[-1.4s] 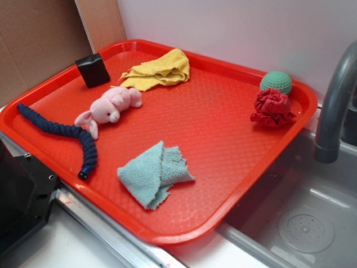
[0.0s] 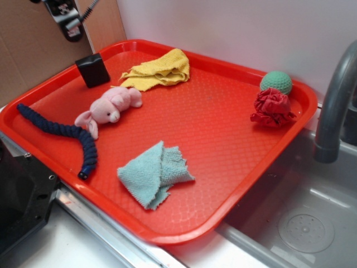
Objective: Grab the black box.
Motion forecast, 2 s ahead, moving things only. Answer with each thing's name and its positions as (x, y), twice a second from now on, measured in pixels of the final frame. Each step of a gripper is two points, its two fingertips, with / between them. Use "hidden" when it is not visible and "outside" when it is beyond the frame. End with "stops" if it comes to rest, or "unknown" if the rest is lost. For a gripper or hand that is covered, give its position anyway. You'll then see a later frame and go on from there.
robot's right gripper: (69, 24)/(83, 41) (82, 40)/(97, 57) (82, 56)/(97, 72) (81, 56)/(96, 73) (105, 71)/(117, 87)

